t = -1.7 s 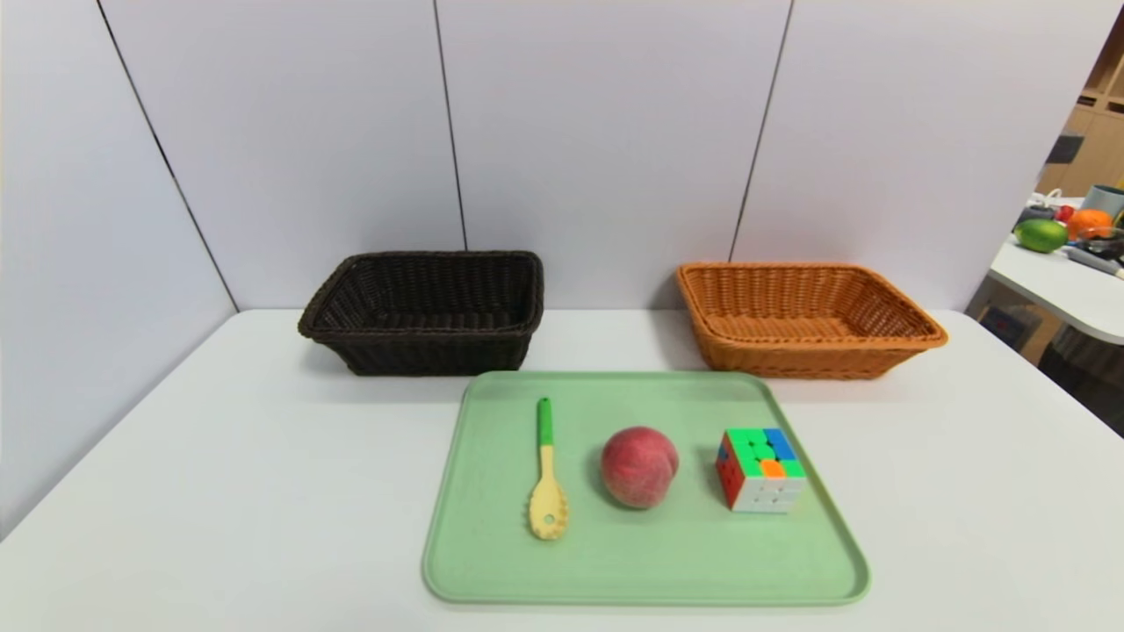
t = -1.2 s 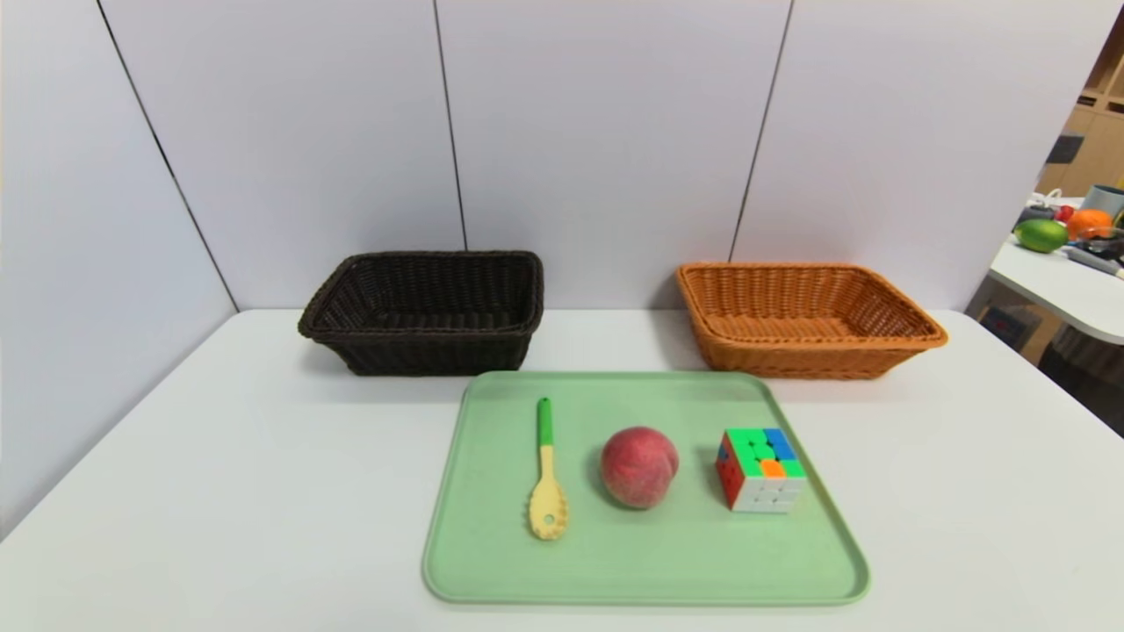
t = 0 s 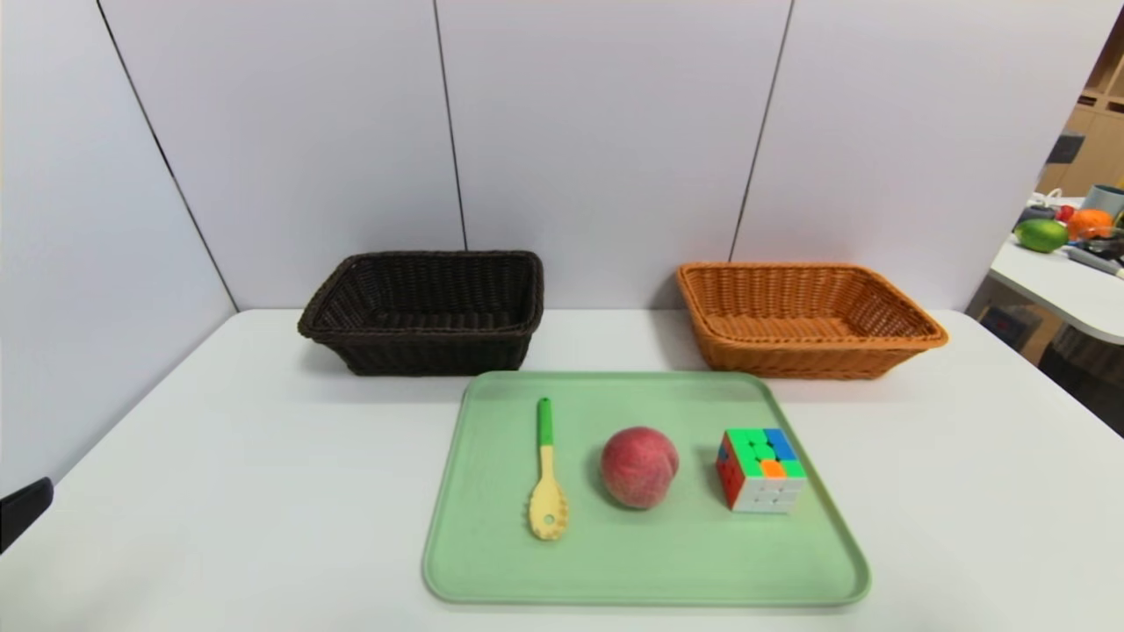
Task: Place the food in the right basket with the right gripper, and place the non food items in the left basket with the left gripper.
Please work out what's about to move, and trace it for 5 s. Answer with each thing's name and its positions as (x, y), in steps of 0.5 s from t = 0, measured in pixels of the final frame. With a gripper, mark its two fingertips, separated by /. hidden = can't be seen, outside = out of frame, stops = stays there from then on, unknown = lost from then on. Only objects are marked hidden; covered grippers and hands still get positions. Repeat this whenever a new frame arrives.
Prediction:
robot's left gripper: outside/(54, 496) (56, 477)/(173, 493) (113, 499)/(220, 517) (219, 441)/(319, 462) (266, 450)/(361, 480) (269, 452)/(364, 483) (270, 455)/(365, 487) (266, 460)/(361, 492) stops
robot's right gripper: outside (1083, 413)/outside (990, 479)/(1065, 446) (957, 520)/(1025, 474) (924, 519)/(992, 472) (803, 458)/(892, 432) (728, 458)/(827, 435) (736, 482)/(839, 455) (729, 482)/(832, 456) (718, 469)/(818, 447) (713, 471)/(810, 450)

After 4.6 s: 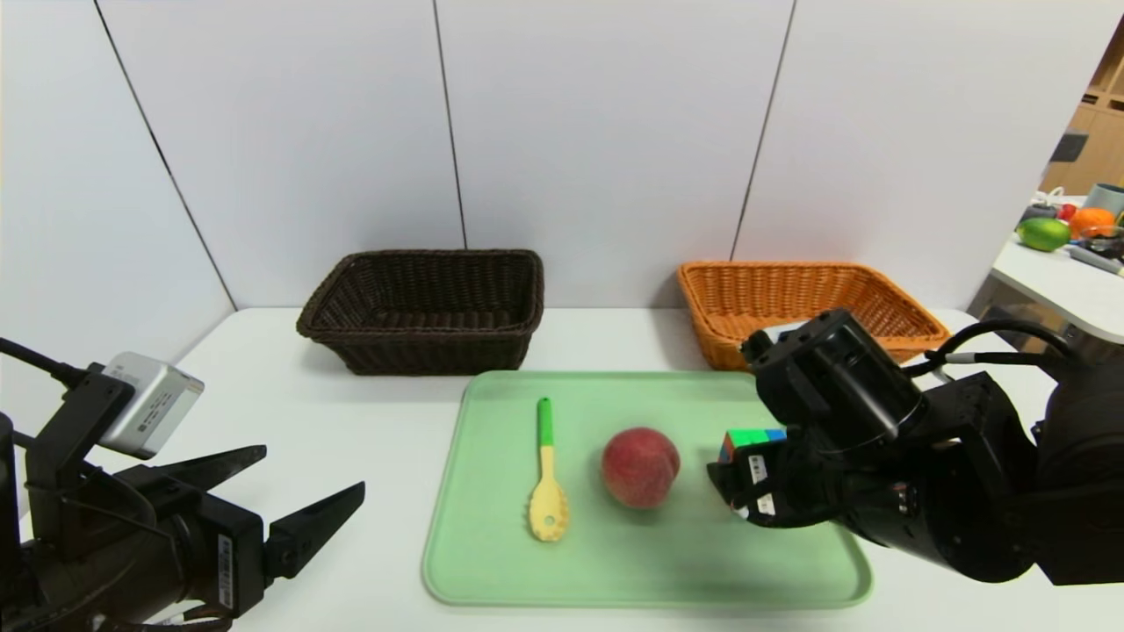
multicolored puzzle cube: (760, 470) (760, 470) (760, 470) (760, 470) (759, 469) (776, 387) (734, 301) (653, 236) (561, 216) (507, 213) (488, 262)
robot's left gripper: (263, 461)/(358, 494) (265, 462)/(360, 495) (263, 464)/(358, 498) (265, 465)/(360, 501) (267, 465)/(362, 501) (268, 463)/(362, 498) (268, 460)/(362, 495) (271, 458)/(365, 493) (281, 456)/(375, 493) (295, 454)/(387, 491) (300, 459)/(392, 497)
robot's right gripper: (718, 469)/(817, 446) (712, 473)/(808, 452) (716, 479)/(812, 458) (733, 481)/(795, 468) (739, 481)/(790, 470) (752, 412)/(807, 402) (726, 295)/(784, 284) (619, 254)/(671, 240) (534, 245)/(581, 232) (486, 226)/(528, 212) (476, 285)/(513, 268)

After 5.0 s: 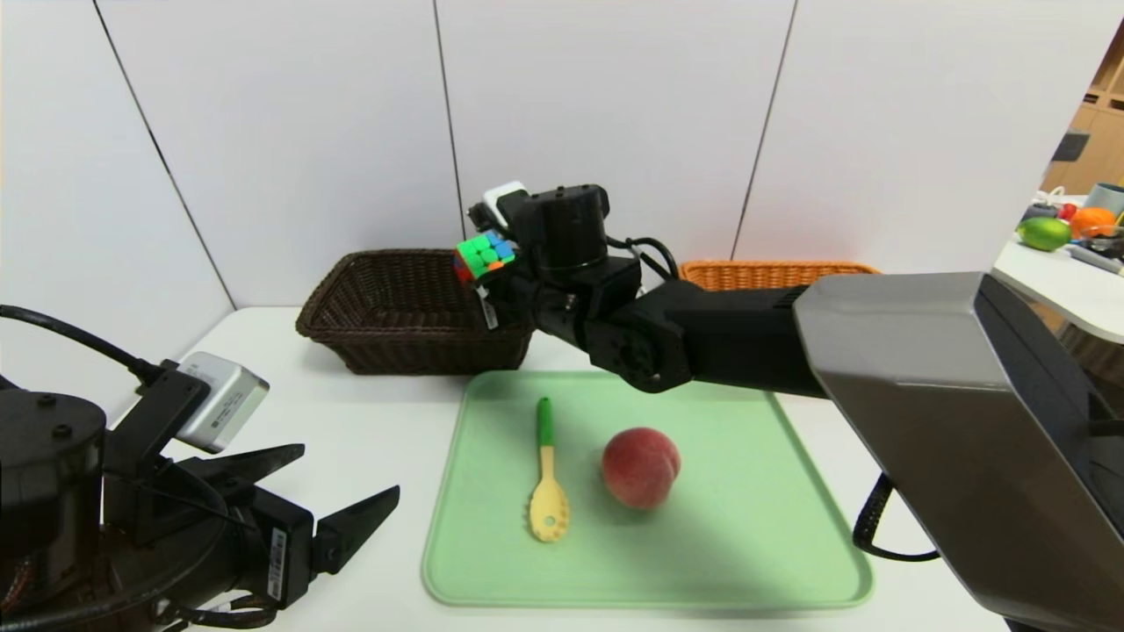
multicolored puzzle cube: (488, 262) (491, 289) (479, 307) stops
robot's right gripper: (476, 285)/(513, 268) (479, 307)/(520, 286) (472, 302)/(531, 274) (498, 293)/(566, 253) (675, 288)/(748, 248) (827, 307)/(928, 280) (869, 391)/(982, 362) (848, 481)/(948, 416) (819, 552)/(891, 447) (759, 535)/(824, 427) (671, 508)/(734, 412)

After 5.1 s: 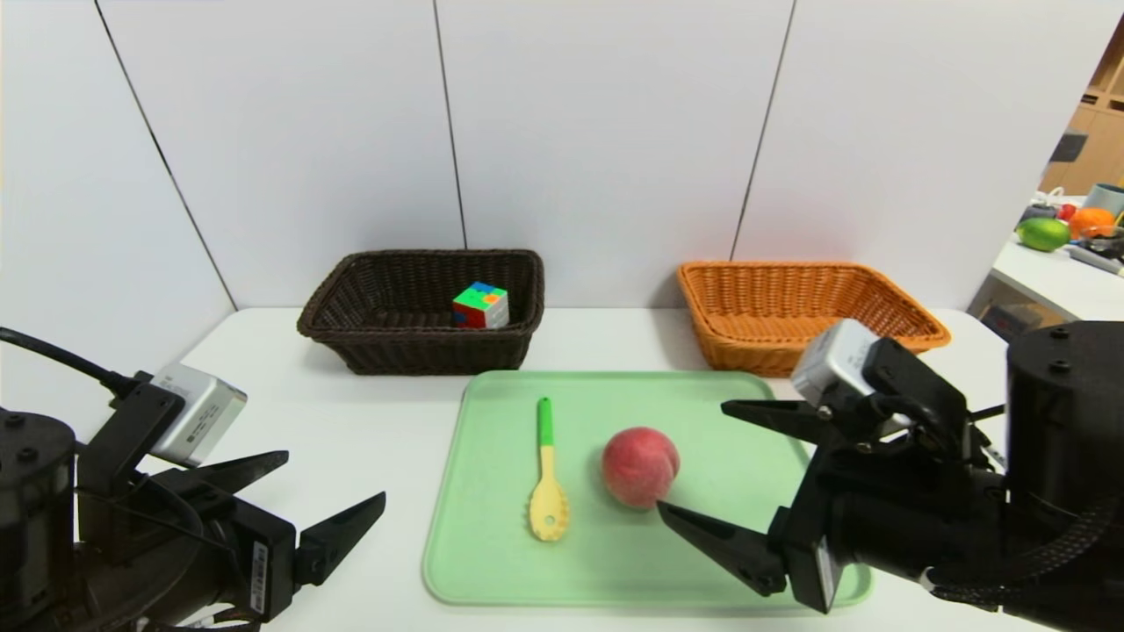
red peach: (639, 467) (639, 467) (639, 467) (639, 467) (639, 466) (641, 462) (648, 441) (688, 325) (729, 270) (771, 231) (806, 203)
robot's right gripper: (664, 512)/(726, 417) (657, 494)/(711, 408) (651, 493)/(701, 413) (630, 488)/(678, 414) (614, 498)/(660, 427) (620, 488)/(651, 440) (623, 475)/(652, 426) (654, 357)/(692, 308) (738, 204)/(792, 169) (761, 186)/(816, 159) (779, 219)/(826, 198)

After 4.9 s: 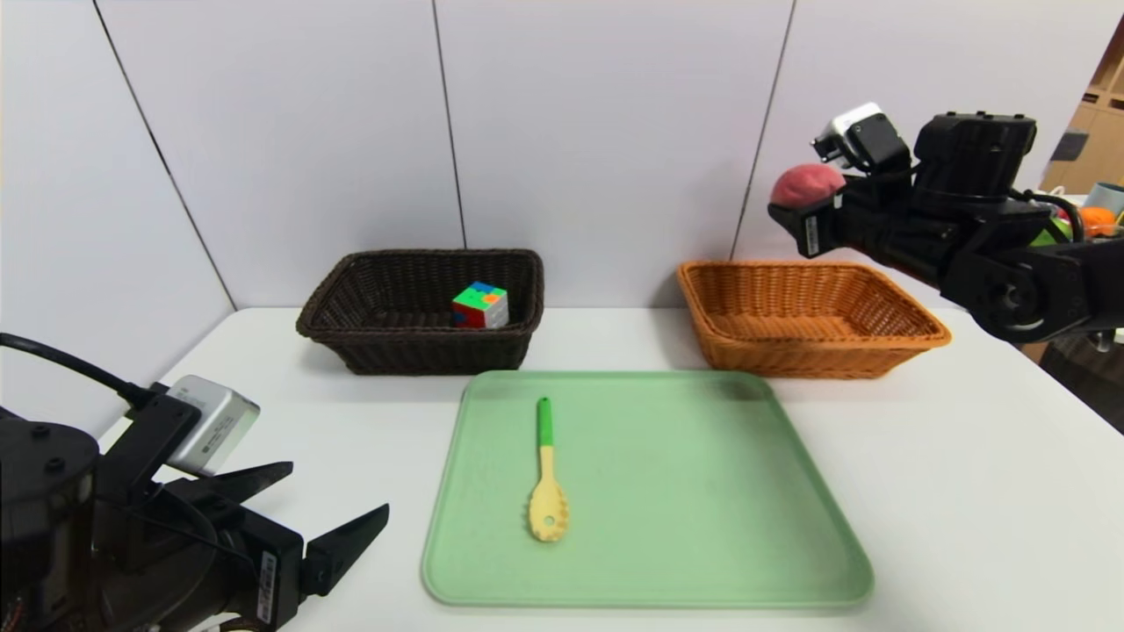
red peach: (808, 197) (797, 244) (785, 279) (782, 299) (810, 327) stops
robot's left gripper: (289, 477)/(381, 515) (290, 476)/(382, 514) (289, 476)/(382, 515) (290, 476)/(382, 515) (290, 477)/(382, 516) (291, 476)/(383, 514) (290, 476)/(382, 514) (289, 477)/(382, 515) (316, 477)/(407, 521) (421, 413)/(517, 447) (477, 418)/(571, 440)
robot's right gripper: (778, 212)/(826, 190) (771, 264)/(814, 247) (763, 291)/(805, 275) (755, 304)/(807, 283) (754, 306)/(813, 281) (779, 259)/(854, 223) (872, 324)/(966, 272) (939, 438)/(1041, 392) (948, 475)/(1050, 425) (955, 504)/(1056, 451) (951, 502)/(1051, 449)

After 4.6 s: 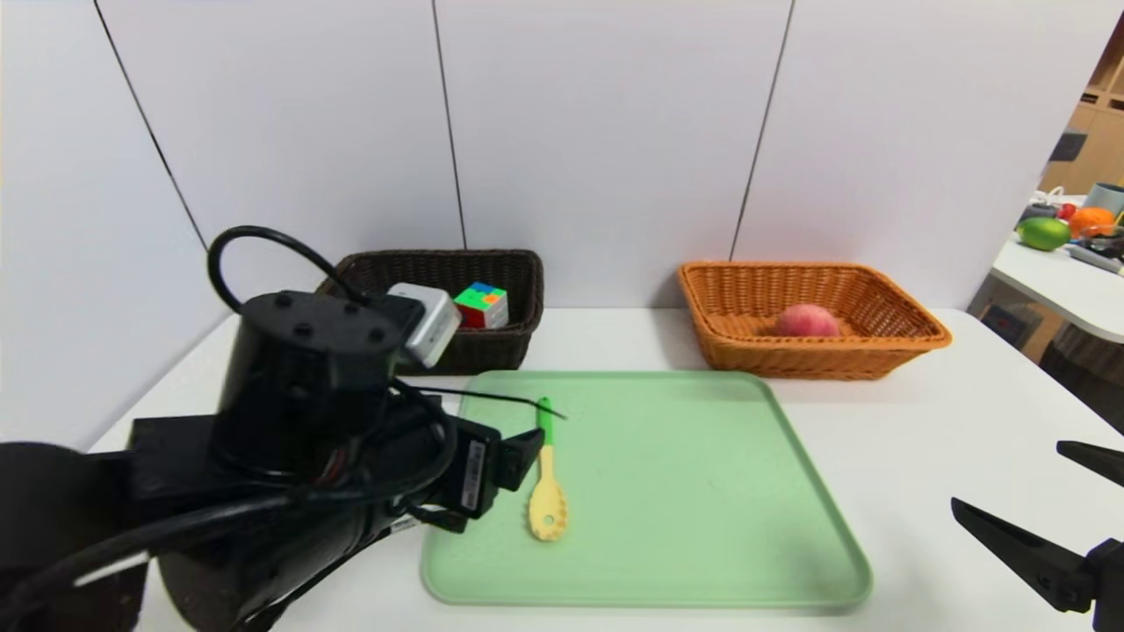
yellow pasta spoon with green handle: (548, 474) (548, 474) (548, 474) (548, 474) (548, 474) (548, 474) (547, 474) (542, 474) (533, 475) (514, 440) (472, 349)
robot's left gripper: (438, 407)/(535, 438) (483, 424)/(575, 447) (499, 446)/(590, 469) (507, 454)/(595, 473) (484, 450)/(569, 463) (488, 457)/(573, 468) (499, 466)/(556, 474) (514, 471)/(531, 473) (524, 469)/(526, 469) (526, 431)/(528, 432) (481, 338)/(484, 339)
robot's right gripper: (955, 505)/(1056, 452) (950, 503)/(1050, 450) (955, 508)/(1055, 453) (963, 515)/(1063, 459) (961, 522)/(1060, 463) (965, 528)/(1064, 469) (959, 526)/(1057, 466) stops

